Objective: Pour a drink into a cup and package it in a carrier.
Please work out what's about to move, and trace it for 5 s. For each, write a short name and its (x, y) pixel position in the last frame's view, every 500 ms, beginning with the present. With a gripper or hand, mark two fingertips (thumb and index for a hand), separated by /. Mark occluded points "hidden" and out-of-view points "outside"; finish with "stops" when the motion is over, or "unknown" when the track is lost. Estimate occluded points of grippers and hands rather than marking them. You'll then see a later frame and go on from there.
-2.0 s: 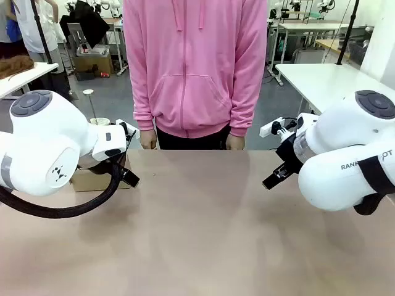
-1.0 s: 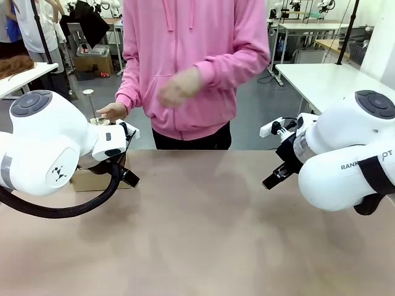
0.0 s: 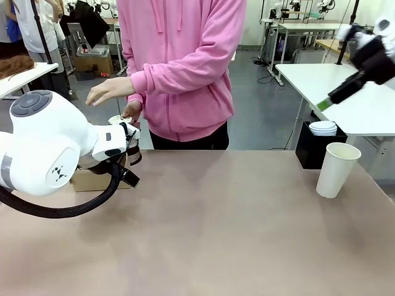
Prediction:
glass French press: (125, 138) (125, 138) (125, 138) (125, 138) (125, 138) (125, 138) (125, 138) (125, 138) (125, 138) (125, 138) (130, 131)
hand on the right: (94, 104)/(86, 103) (96, 110)/(88, 109) (99, 116)/(91, 115) (100, 119)/(93, 119) (101, 122)/(94, 122) (103, 124)/(95, 124) (105, 124)/(97, 126) (107, 125)/(98, 126) (111, 126)/(99, 126) (112, 126)/(101, 126) (122, 118)/(111, 116)
robot's right gripper: (329, 98)/(317, 107) (350, 111)/(347, 124) (346, 111)/(345, 124) (389, 119)/(390, 129) (387, 150)/(391, 162) (370, 158)/(372, 172) (354, 162)/(354, 175) (342, 166)/(342, 179) (342, 167)/(342, 179) (334, 167)/(333, 179) (326, 165)/(325, 176)

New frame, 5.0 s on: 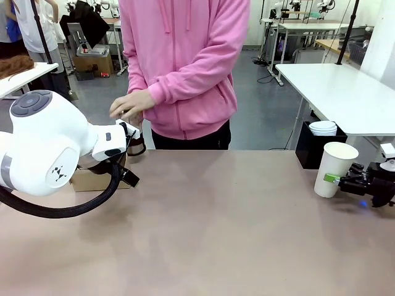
glass French press: (130, 131) (131, 114) (133, 101) (142, 95) (155, 90) (185, 92) (210, 99) (214, 104) (215, 102) (217, 103) (219, 102)
tall white paper cup: (334, 169) (333, 169) (327, 163) (299, 137) (269, 121) (245, 131) (240, 137) stops
hand on the left: (128, 110)/(134, 118) (123, 93)/(127, 101) (120, 79)/(122, 89) (127, 74)/(129, 84) (140, 70)/(143, 81) (174, 70)/(174, 81) (203, 75)/(202, 85) (221, 78)/(214, 88) (230, 81)/(219, 88) (236, 82)/(224, 89) (239, 83)/(228, 88)
hand on the right: (122, 118)/(111, 116) (132, 93)/(118, 92) (141, 76)/(127, 74) (151, 70)/(138, 68) (166, 65)/(155, 62) (195, 65)/(190, 63) (217, 66)/(223, 70) (227, 77)/(238, 84) (230, 79)/(243, 92) (233, 82)/(247, 98) (235, 83)/(249, 100)
robot's right gripper: (326, 165)/(325, 176) (320, 166)/(319, 175) (322, 165)/(321, 174) (310, 136)/(307, 143) (252, 118)/(246, 123) (235, 130)/(229, 135) (234, 136)/(228, 141) stops

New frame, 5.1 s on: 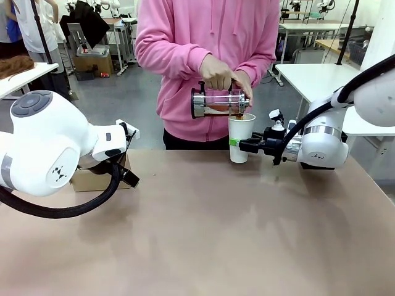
glass French press: (219, 102) (215, 111) (192, 117) (123, 131) (103, 137) stops
white plastic lid: hidden hidden hidden hidden hidden hidden hidden hidden (262, 86) (242, 117) (242, 120)
hand on the left: (239, 83)/(228, 88) (218, 88)/(212, 95) (181, 99)/(183, 107) (120, 109)/(127, 116) (98, 116)/(108, 122) (118, 127)/(122, 132) (178, 145)/(177, 151) (219, 137)/(222, 148) (228, 128)/(230, 152) stops
hand on the right: (236, 83)/(249, 101) (226, 83)/(238, 90) (192, 86)/(192, 89) (119, 112)/(112, 108) (106, 119)/(99, 118) (181, 110)/(181, 115) (285, 110)/(294, 114) (305, 110)/(315, 116) (254, 81)/(264, 90) (228, 109)/(235, 120) (229, 115)/(238, 122)

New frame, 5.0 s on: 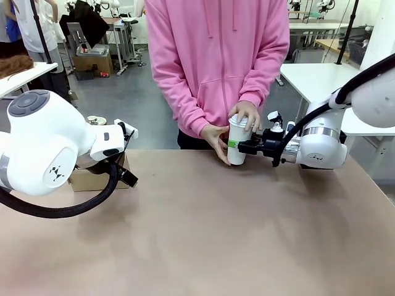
glass French press: (101, 139) (101, 139) (101, 139) (107, 137) (136, 131) (188, 120) (231, 107) hidden hidden hidden hidden
tall white paper cup: (239, 139) (239, 139) (240, 137) (246, 122) (261, 90) (264, 83) (266, 81) stops
white plastic lid: (242, 120) (243, 119) (243, 117) (249, 101) (265, 63) (268, 52) (271, 49) stops
hand on the left: (229, 128)/(230, 152) (188, 129)/(192, 139) (123, 127)/(126, 133) (109, 117)/(116, 122) (137, 112)/(143, 117) (179, 102)/(181, 111) (220, 94)/(221, 102) outside outside (305, 54)/(307, 60) (318, 50)/(321, 56)
hand on the right: (229, 115)/(238, 122) (258, 112)/(261, 121) (255, 133)/(259, 138) (257, 146)/(261, 150) (257, 145)/(261, 148) (239, 134)/(241, 138) outside outside outside outside outside
robot's left gripper: (135, 185)/(114, 171) (135, 185)/(114, 171) (135, 185)/(114, 171) (135, 185)/(114, 171) (135, 185)/(114, 171) (135, 185)/(114, 171) (135, 185)/(114, 171) (135, 185)/(114, 171) (133, 179)/(112, 166) (120, 135)/(91, 126) (104, 117)/(72, 115)
robot's right gripper: (234, 138)/(228, 143) (234, 137)/(228, 142) (234, 137)/(228, 142) (239, 123)/(234, 129) (255, 82)/(250, 88) stops

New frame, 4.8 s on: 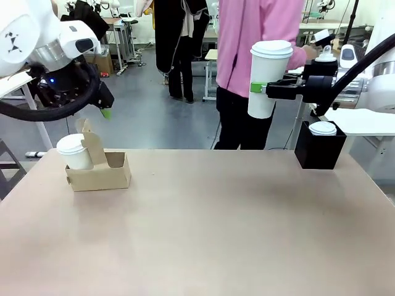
brown cardboard cup carrier: (98, 168) (98, 168) (98, 168) (98, 168) (97, 166) (97, 166) (111, 159) (145, 170) (177, 195) (188, 205) (193, 208)
white lidded paper cup: (78, 159) (78, 159) (78, 159) (78, 159) (77, 158) (78, 158) (90, 150) (123, 159) (157, 185) (169, 195) (173, 198)
hand on the left: (315, 51)/(318, 57) (322, 48)/(325, 54) (327, 43)/(330, 50) (332, 46)/(335, 53) outside outside outside outside outside outside outside
robot's left gripper: (108, 116)/(76, 112) (101, 123)/(70, 122) (96, 129)/(77, 129) (93, 130)/(80, 130) (88, 131)/(88, 131) (89, 131)/(89, 131) (95, 118)/(95, 118) (138, 125)/(137, 125) (175, 152)/(175, 152) (191, 165)/(190, 165) (196, 171)/(195, 171)

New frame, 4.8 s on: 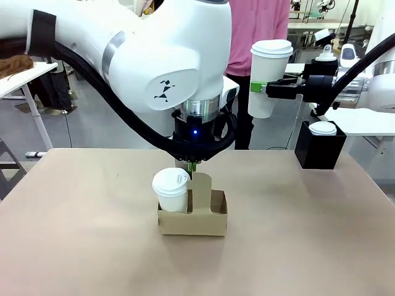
tall white paper cup: (267, 81) (267, 81) (267, 81) (262, 87) (248, 111) (246, 119) (245, 128) (222, 148) (219, 159) (216, 170) (214, 180)
white plastic lid: (272, 49) (272, 49) (272, 49) (267, 56) (249, 82) (249, 91) (249, 101) (226, 120) (222, 131) (218, 142) (215, 153)
hand on the left: outside outside outside outside outside outside (170, 118)/(167, 121) (185, 126)/(182, 129) (179, 133)/(176, 138) (173, 141)/(169, 146) (169, 147)/(165, 152)
hand on the right: outside outside (246, 90)/(248, 93) (249, 92)/(253, 96) (247, 94)/(250, 99) (245, 101)/(248, 106) (242, 109)/(245, 113) (254, 120)/(257, 125) (251, 127)/(254, 132) (247, 135)/(251, 140) (245, 141)/(248, 147)
robot's left gripper: (195, 168)/(194, 168) (197, 174)/(196, 174) (201, 172)/(193, 172) (210, 166)/(190, 166) (200, 130)/(166, 129) (154, 129)/(125, 123) (154, 131)/(124, 124) (123, 146)/(101, 135) (99, 156)/(85, 140) (94, 164)/(83, 148) (94, 162)/(83, 146)
robot's right gripper: (257, 80)/(251, 86) (257, 80)/(251, 86) (257, 80)/(251, 86) (252, 86)/(247, 91) (235, 112)/(239, 119) (233, 124)/(242, 136) (231, 127)/(241, 138) (205, 146)/(218, 158) (198, 163)/(211, 174) (196, 172)/(209, 183) (197, 179)/(210, 190)

